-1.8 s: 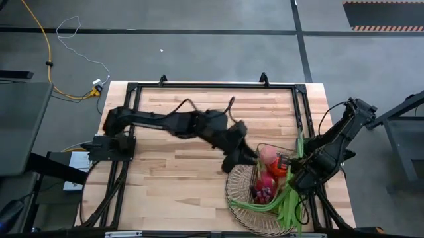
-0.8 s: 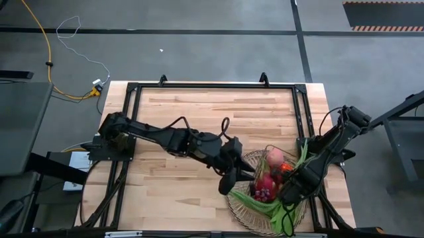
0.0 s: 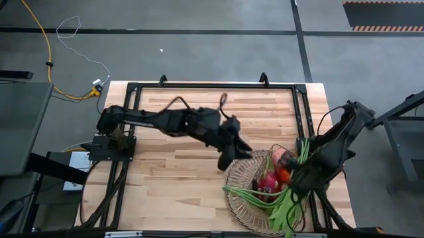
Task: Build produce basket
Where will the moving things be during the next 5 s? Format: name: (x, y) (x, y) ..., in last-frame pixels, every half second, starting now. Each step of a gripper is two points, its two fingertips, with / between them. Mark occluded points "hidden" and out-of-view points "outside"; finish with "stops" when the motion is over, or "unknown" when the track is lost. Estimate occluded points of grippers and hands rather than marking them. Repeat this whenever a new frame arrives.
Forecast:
pink peach: (281, 157) (281, 157) (281, 157) (281, 157) (281, 157) (281, 157) (281, 157) (279, 158) (273, 158) stops
robot's left gripper: (252, 154)/(252, 160) (243, 127)/(245, 134) (229, 145)/(230, 150) (227, 146)/(228, 151) (221, 137)/(222, 143) (205, 119)/(206, 124) (205, 119)/(206, 124) (205, 119)/(206, 124) (205, 119)/(206, 124) (192, 112)/(192, 118) (189, 105)/(190, 112)
robot's right gripper: (300, 181)/(289, 173) (285, 150)/(284, 137) (277, 163)/(275, 153) (293, 162)/(301, 157) (282, 153)/(289, 149) (273, 149)/(274, 148) (276, 148)/(276, 148) (272, 148)/(272, 148) (265, 149)/(265, 149) (260, 137)/(260, 137) (255, 126)/(255, 126)

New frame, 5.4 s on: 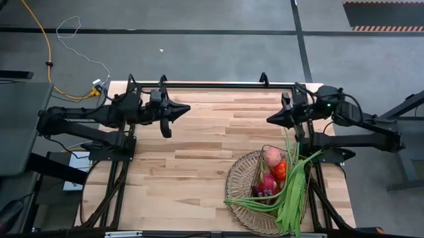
robot's left gripper: (190, 107)/(190, 108) (186, 127)/(186, 127) (171, 129)/(171, 129) (168, 134)/(168, 134) (167, 140)/(167, 140) stops
robot's right gripper: (265, 120)/(265, 120) (267, 121)/(267, 121) (266, 121)/(266, 121) (266, 120)/(266, 120) (266, 120)/(266, 120) (269, 128)/(269, 128) (280, 134)/(280, 134) (273, 137)/(273, 137) (266, 134)/(266, 134) stops

